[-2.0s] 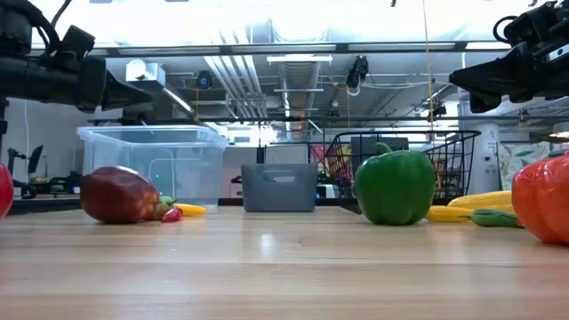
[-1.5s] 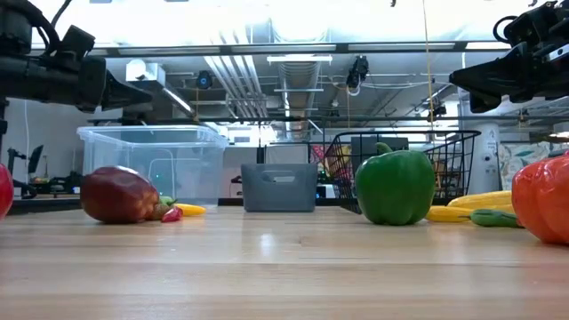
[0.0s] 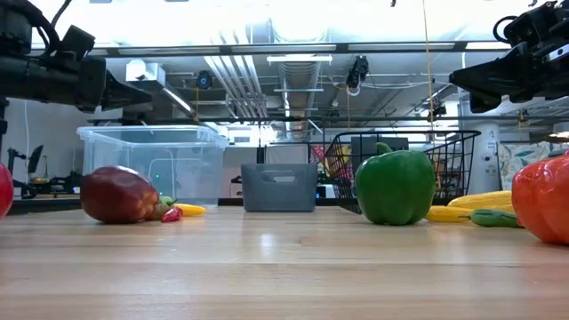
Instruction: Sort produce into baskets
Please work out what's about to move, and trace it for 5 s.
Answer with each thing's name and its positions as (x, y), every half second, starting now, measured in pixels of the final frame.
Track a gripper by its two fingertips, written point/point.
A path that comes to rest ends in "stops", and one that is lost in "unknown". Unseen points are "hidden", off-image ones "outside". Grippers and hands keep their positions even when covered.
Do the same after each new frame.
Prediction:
robot's left gripper: (151, 99)/(151, 99) (151, 99)/(151, 99) (150, 83)/(150, 83) (154, 63)/(154, 63) (161, 44)/(161, 44) (143, 32)/(143, 32) (132, 77)/(132, 77) (113, 88)/(113, 88) (98, 138)/(90, 132) (116, 142)/(102, 135) (116, 163)/(84, 157)
robot's right gripper: (452, 91)/(451, 92) (452, 91)/(451, 92) (451, 88)/(450, 89) (447, 57)/(446, 59) (430, 37)/(429, 39) (409, 42)/(409, 43) (408, 38)/(408, 40) (407, 39)/(407, 40) (405, 47)/(404, 48) (404, 46)/(404, 47) (404, 39)/(404, 41)

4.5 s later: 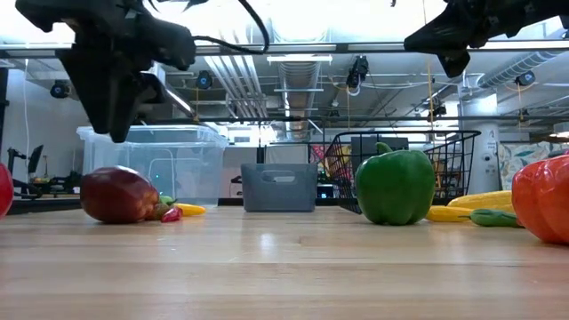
dark red mango: (119, 195) (119, 195) (119, 195) (119, 195) (118, 195) (117, 195) (115, 196) (114, 196) (122, 184) (139, 155) (156, 126)
robot's left gripper: (116, 142)/(102, 135) (116, 163)/(84, 157) (140, 145)/(110, 140) (150, 148)/(120, 148) (145, 164)/(114, 167) (140, 177)/(109, 184) (140, 184)/(110, 193) (139, 192)/(110, 202) (138, 193)/(112, 202) (140, 182)/(112, 188) (181, 120)/(159, 114)
robot's right gripper: (404, 46)/(404, 47) (404, 39)/(404, 41) (401, 17)/(400, 23) (402, 9)/(394, 31) (402, 11)/(394, 36) stops

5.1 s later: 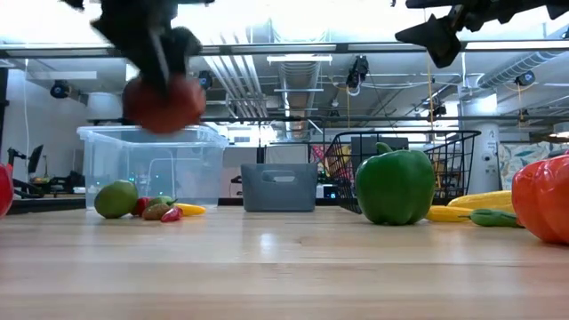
dark red mango: (164, 103) (177, 38) (171, 70) (170, 101) (166, 129) (160, 155) (163, 157) (170, 159) (177, 159) (179, 161) (176, 166)
robot's left gripper: (187, 97)/(168, 88) (190, 29)/(189, 22) (180, 73)/(178, 75) (179, 104)/(170, 105) (171, 133)/(167, 135) (166, 154)/(170, 157) (170, 157)/(171, 158) (179, 158)/(172, 158) (189, 158)/(183, 157) stops
robot's right gripper: (404, 8)/(395, 35) outside/(393, 25) outside/(392, 18) (394, 2)/(387, 30) stops

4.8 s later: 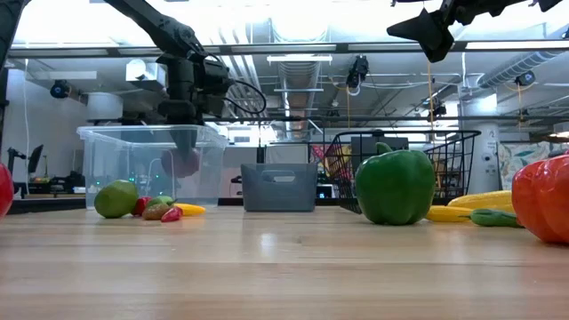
dark red mango: (180, 162) (169, 172) (158, 182) (151, 188) stops
robot's left gripper: (191, 158)/(186, 157) (192, 158)/(187, 157) (189, 130)/(191, 126) (205, 83)/(209, 72) (187, 56)/(193, 43) (170, 75)/(177, 62) (182, 45)/(188, 18) (196, 25)/outside (181, 39)/(187, 11) (178, 57)/(185, 32) (180, 53)/(189, 31)
robot's right gripper: (394, 3)/(387, 31) (394, 3)/(387, 31) (394, 1)/(386, 30) (387, 9)/(380, 36) (377, 11)/(372, 37) (378, 37)/(372, 60) (413, 24)/(402, 55) (427, 26)/(412, 52) (412, 73)/(405, 84) (399, 98)/(397, 106) (386, 111)/(389, 117)

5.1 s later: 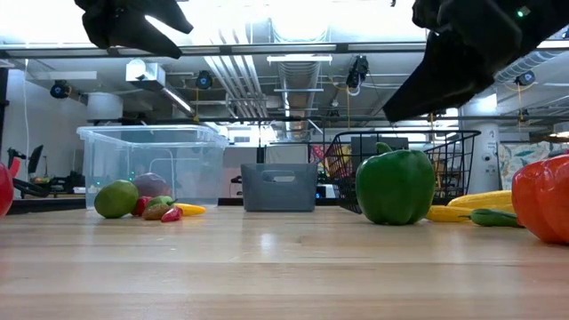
green bell pepper: (395, 187) (395, 187) (394, 187) (390, 187) (386, 187) (371, 125) (357, 81) (360, 96) (372, 130) (380, 162) (377, 176)
robot's right gripper: (385, 114)/(389, 120) (389, 128)/(392, 132) (381, 147)/(384, 146) (377, 152)/(380, 151) (378, 156)/(378, 156) (375, 111)/(375, 111) (346, 48)/(347, 49) (355, 77)/(355, 77) (369, 121)/(370, 121) (374, 145)/(375, 145) (369, 160)/(370, 161)

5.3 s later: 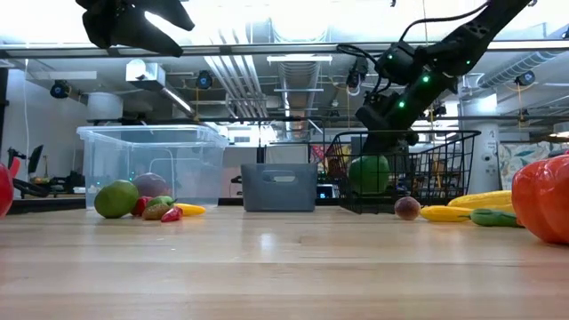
green bell pepper: (368, 174) (365, 179) (364, 185) stops
robot's left gripper: (182, 52)/(191, 27) (181, 52)/(191, 27) (182, 51)/(192, 27) (182, 51)/(192, 27) (182, 52)/(192, 27) (181, 52)/(192, 26) (186, 71)/(207, 39) (193, 146)/(224, 131) (157, 182)/(191, 182) (163, 189)/(197, 189) (161, 212)/(194, 218)
robot's right gripper: (363, 157)/(364, 157) (359, 157)/(360, 157) (359, 165)/(359, 166) (357, 165)/(359, 166) (355, 157)/(361, 159) (365, 116)/(370, 120) (366, 88)/(369, 94) (365, 86)/(368, 92) (365, 86)/(368, 92) (366, 86)/(369, 93) (369, 91)/(371, 97)

